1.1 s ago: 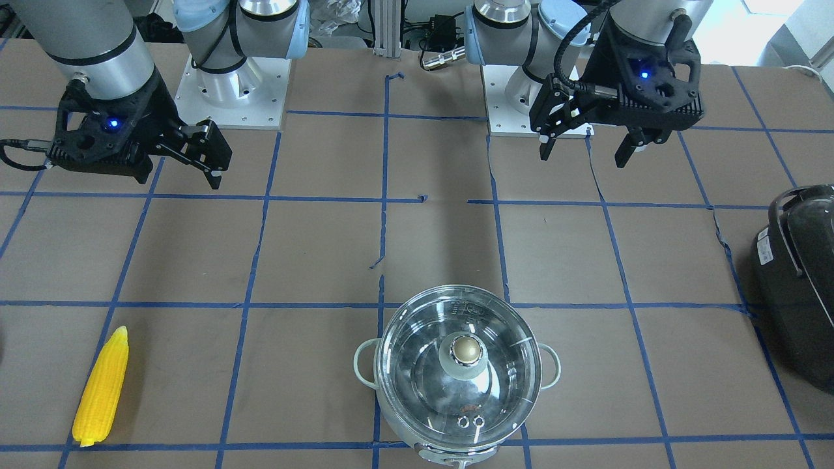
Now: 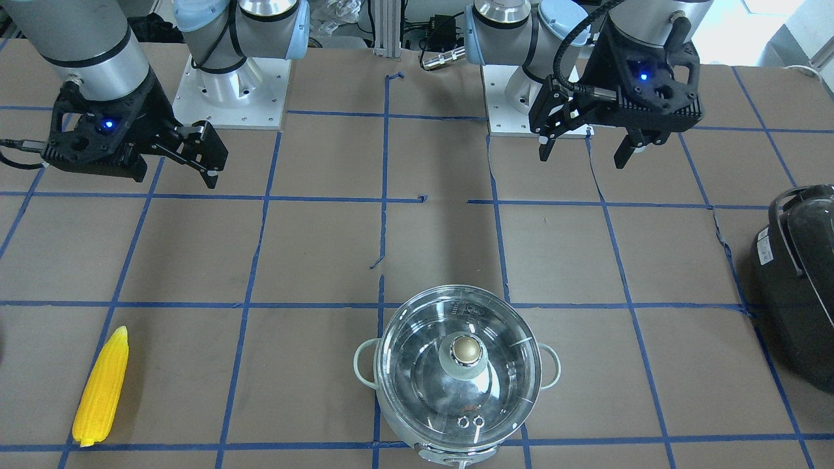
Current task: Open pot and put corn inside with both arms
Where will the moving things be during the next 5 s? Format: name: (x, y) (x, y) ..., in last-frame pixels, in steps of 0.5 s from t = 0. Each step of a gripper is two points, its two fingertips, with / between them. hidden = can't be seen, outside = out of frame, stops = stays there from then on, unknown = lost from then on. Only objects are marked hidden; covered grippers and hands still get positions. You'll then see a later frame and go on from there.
yellow corn cob: (102, 386) (102, 386) (102, 386) (102, 386) (102, 386) (102, 386) (102, 386) (98, 388) (93, 390) (98, 387) (225, 379)
glass pot lid: (459, 362) (459, 362) (459, 362) (459, 362) (459, 362) (459, 362) (459, 362) (464, 356) (488, 345) (612, 327) (627, 325)
robot's left gripper: (613, 165)/(544, 159) (615, 165)/(546, 159) (620, 172)/(550, 167) (578, 248)/(510, 251) (517, 329)/(453, 335) (497, 348)/(438, 354) (488, 353)/(437, 358) (480, 355)/(446, 358) (502, 331)/(469, 334) (637, 316)/(604, 320) (707, 319)/(679, 321)
robot's right gripper: (213, 184)/(147, 178) (216, 185)/(150, 179) (217, 185)/(152, 179) (214, 192)/(148, 186) (163, 260)/(100, 250) (127, 339)/(68, 331) (134, 375)/(77, 371) (133, 381)/(81, 380) (111, 387)/(85, 387) (125, 383)/(96, 381) (265, 352)/(240, 350)

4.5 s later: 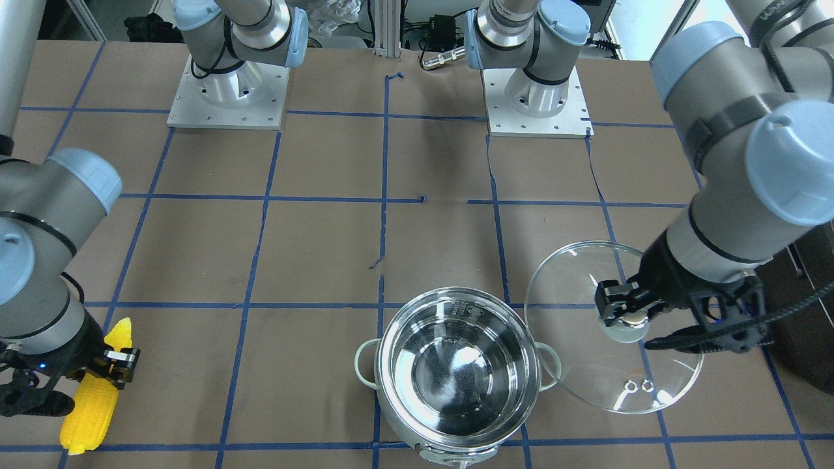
yellow corn cob: (98, 387) (227, 379) (356, 370) (461, 364) (460, 368) (459, 373) stops
glass pot lid: (614, 327) (627, 325) (640, 323) (649, 322) (645, 322) (640, 323) stops
robot's left gripper: (638, 316)/(606, 320) (708, 319)/(679, 321) (689, 315)/(664, 316) (667, 316)/(643, 316) (661, 316)/(637, 316) (664, 316)/(633, 316) (680, 305)/(632, 304) (669, 278)/(615, 279) (615, 239)/(557, 242) (613, 185)/(551, 187) (611, 168)/(545, 168)
robot's right gripper: (126, 382)/(97, 380) (267, 352)/(242, 350) (423, 334)/(401, 334) (467, 342)/(446, 343) (484, 349)/(439, 352) (484, 335)/(424, 341) (412, 303)/(344, 303) (303, 246)/(236, 237) (245, 193)/(178, 189) (210, 167)/(141, 166) (204, 165)/(136, 163)

